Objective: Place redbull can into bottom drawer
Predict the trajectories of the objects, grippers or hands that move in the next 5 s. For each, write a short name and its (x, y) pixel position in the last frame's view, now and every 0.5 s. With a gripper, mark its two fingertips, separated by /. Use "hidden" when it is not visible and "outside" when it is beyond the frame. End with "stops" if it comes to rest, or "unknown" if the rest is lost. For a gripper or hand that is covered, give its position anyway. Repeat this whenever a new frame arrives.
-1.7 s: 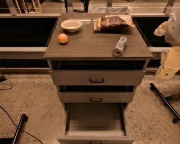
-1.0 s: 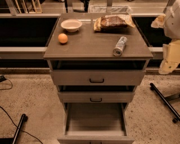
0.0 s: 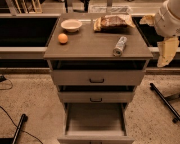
silver and blue Red Bull can: (120, 46) (120, 46) (120, 46) (120, 46) (121, 47) (122, 47) (122, 45) (133, 43) (137, 56) (135, 68) (130, 74)
robot gripper with yellow fingers: (140, 23)/(159, 66) (130, 25)/(155, 58) (122, 30)/(148, 53) (118, 37)/(139, 51) (116, 45)/(126, 53) (115, 46)/(126, 53) (116, 42)/(125, 51) (127, 39)/(134, 51) (130, 50)/(135, 63) (129, 62)/(131, 73) (126, 69)/(127, 80)

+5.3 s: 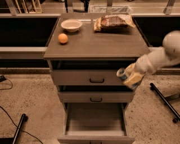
silver and blue Red Bull can: (127, 79) (119, 95) (115, 98) (113, 99) (110, 106) (107, 110) (104, 112) (95, 120) (89, 122) (85, 122) (83, 123)
robot gripper with yellow fingers: (124, 73)/(124, 84) (117, 90)/(115, 99) (114, 93)/(111, 100) (112, 95)/(109, 102) (109, 102)/(106, 109) (107, 105)/(104, 113) (103, 108)/(100, 115) (94, 116)/(92, 124) (88, 118)/(86, 125) (84, 118)/(82, 126) (82, 118)/(80, 126)

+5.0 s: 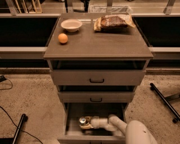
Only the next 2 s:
robot gripper with yellow fingers: (82, 118)/(80, 126) (82, 119)/(80, 127) (81, 118)/(80, 128) (81, 116)/(80, 130) (83, 113)/(83, 136)

